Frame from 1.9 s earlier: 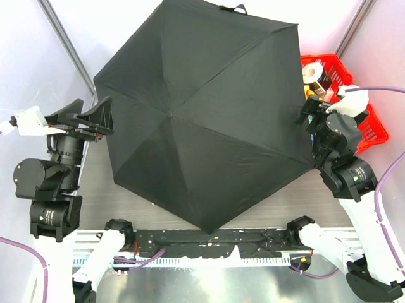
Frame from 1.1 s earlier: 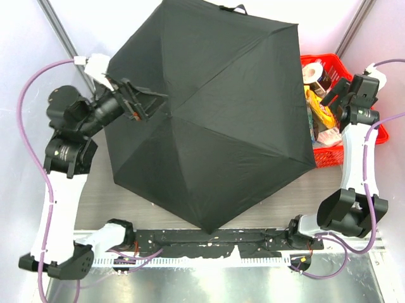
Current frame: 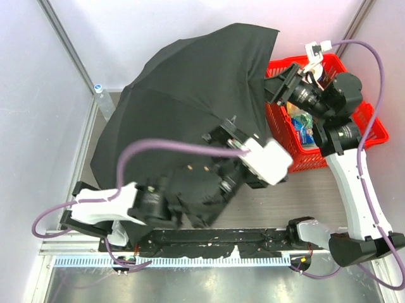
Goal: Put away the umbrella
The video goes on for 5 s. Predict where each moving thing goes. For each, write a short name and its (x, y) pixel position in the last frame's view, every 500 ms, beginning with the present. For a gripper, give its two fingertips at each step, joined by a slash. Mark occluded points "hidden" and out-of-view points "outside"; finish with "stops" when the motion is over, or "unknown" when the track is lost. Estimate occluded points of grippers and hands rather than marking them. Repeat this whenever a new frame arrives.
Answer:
black folding umbrella: (184, 123) (182, 117) (178, 108) (173, 106) (172, 106) (178, 90) (186, 69) (197, 47) (207, 32) (202, 33) (193, 34)
robot's left gripper: (239, 118)/(270, 148) (242, 118)/(263, 138) (217, 105)/(222, 108) (204, 102)/(206, 103) (201, 102)/(203, 103) (188, 99)/(191, 100) (130, 76)/(164, 98) (108, 82)/(139, 103) (170, 119)/(200, 138) (176, 94)/(200, 97) (191, 107)/(201, 104)
robot's right gripper: (246, 84)/(252, 85) (239, 75)/(244, 78) (241, 86)/(254, 88) (212, 139)/(226, 133) (168, 124)/(176, 113) (151, 117)/(154, 112) (157, 104)/(159, 102) (192, 74)/(194, 74) (190, 49)/(192, 50) (185, 55)/(187, 55) (167, 64)/(169, 64)

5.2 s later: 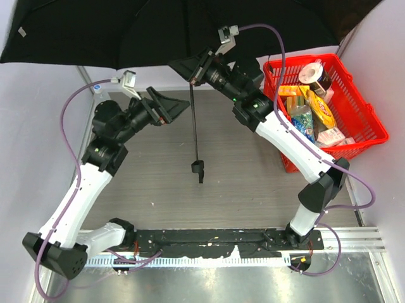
black folding umbrella: (189, 33) (185, 34) (178, 33) (150, 38) (159, 54) (167, 53) (198, 42) (192, 47) (181, 49) (170, 49) (163, 49)
robot's left gripper: (177, 104)/(189, 102) (191, 98)/(196, 97) (181, 100)/(181, 100) (147, 103)/(147, 103) (153, 108)/(154, 108) (166, 110)/(182, 109) (195, 107)/(196, 107) (193, 113)/(194, 113) (182, 110)/(184, 110) (162, 102)/(163, 102) (159, 105)/(161, 106)
robot's right gripper: (169, 64)/(170, 64) (163, 66)/(164, 66) (157, 61)/(161, 63) (136, 62)/(150, 63) (142, 70)/(143, 71) (165, 76)/(165, 77) (180, 58)/(179, 58) (178, 51)/(184, 56) (182, 32)/(194, 40) (161, 42)/(175, 48) (167, 32)/(180, 40)

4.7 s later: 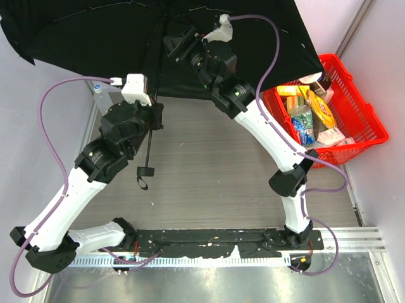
black folding umbrella: (165, 48) (161, 49) (162, 50) (160, 46) (171, 52) (179, 55) (188, 56) (202, 62) (197, 66) (197, 69) (194, 62)
robot's left gripper: (160, 103)/(161, 103) (160, 108)/(162, 108) (162, 108)/(164, 109) (161, 104)/(163, 105) (167, 110)/(168, 110) (168, 110)/(169, 110) (167, 108)/(169, 109) (178, 119)/(180, 119) (165, 117)/(187, 119) (185, 148)/(197, 147) (206, 154)/(210, 154)
robot's right gripper: (166, 38)/(179, 45) (168, 31)/(181, 41) (170, 31)/(181, 41) (168, 23)/(176, 34) (175, 29)/(183, 39) (182, 30)/(189, 39) (182, 36)/(185, 40) (189, 66)/(191, 69) (181, 45)/(183, 48) (186, 67)/(187, 68) (186, 47)/(187, 49)

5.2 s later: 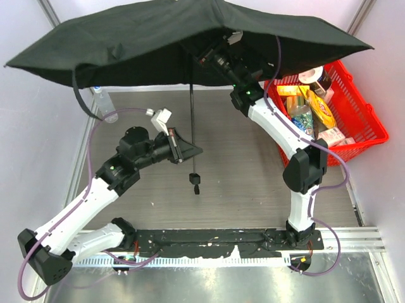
black folding umbrella: (190, 54) (153, 72) (164, 82) (185, 80) (193, 69) (195, 66) (202, 65) (206, 66) (198, 73) (199, 77) (196, 76)
robot's left gripper: (200, 148)/(201, 148) (160, 131)/(161, 131) (168, 121)/(168, 120) (178, 129)/(178, 129) (178, 129)/(188, 125) (189, 129)/(189, 129) (178, 126)/(183, 124) (153, 119)/(169, 116) (160, 91)/(164, 88) (172, 95)/(184, 91) (151, 106)/(170, 106)
robot's right gripper: (181, 39)/(182, 42) (147, 99)/(150, 101) (154, 92)/(156, 94) (167, 104)/(168, 107) (182, 85)/(183, 88) (177, 90)/(178, 93) (168, 110)/(170, 112) (188, 85)/(188, 87) (180, 97)/(180, 99) (168, 102)/(169, 105) (173, 98)/(173, 100)

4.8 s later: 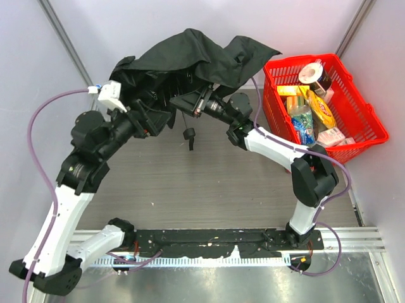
black folding umbrella: (193, 76) (201, 76) (197, 82) (204, 90) (210, 96) (207, 101) (208, 101) (209, 99) (204, 102) (186, 113) (179, 114)
robot's left gripper: (153, 113)/(170, 112) (171, 94)/(176, 93) (172, 116)/(186, 115) (125, 91)/(145, 101) (167, 103)/(181, 98) (178, 94)/(187, 89) (160, 98)/(172, 93) (188, 90)/(197, 87) (184, 90)/(186, 89) (174, 100)/(178, 99) (163, 96)/(166, 94)
robot's right gripper: (171, 100)/(171, 102) (171, 100)/(172, 102) (176, 111)/(177, 112) (200, 106)/(199, 104) (201, 120)/(200, 119) (200, 126)/(198, 124) (199, 127)/(198, 125) (196, 131)/(194, 129) (195, 130)/(195, 124) (206, 137)/(211, 130) (192, 146)/(200, 131)

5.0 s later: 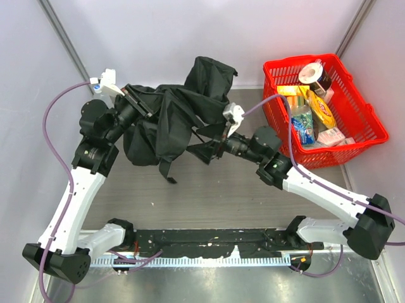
black folding umbrella: (178, 114) (178, 118) (185, 130) (183, 135) (182, 137) (182, 134) (182, 133) (181, 139) (181, 134) (182, 127) (183, 120)
robot's left gripper: (163, 95)/(166, 94) (164, 99)/(167, 97) (130, 108)/(147, 103) (164, 106)/(178, 106) (169, 110)/(178, 117) (184, 103)/(193, 106) (182, 107)/(189, 113) (181, 107)/(184, 115) (183, 106)/(184, 108) (177, 98)/(179, 98) (176, 90)/(178, 91)
robot's right gripper: (188, 145)/(198, 129) (187, 139)/(188, 138) (195, 144)/(196, 142) (195, 148)/(195, 146) (193, 147)/(193, 145) (190, 147)/(190, 145) (190, 149)/(191, 148) (192, 150)/(193, 149) (195, 149)/(198, 143) (223, 150)/(235, 142) (203, 154)/(207, 144)

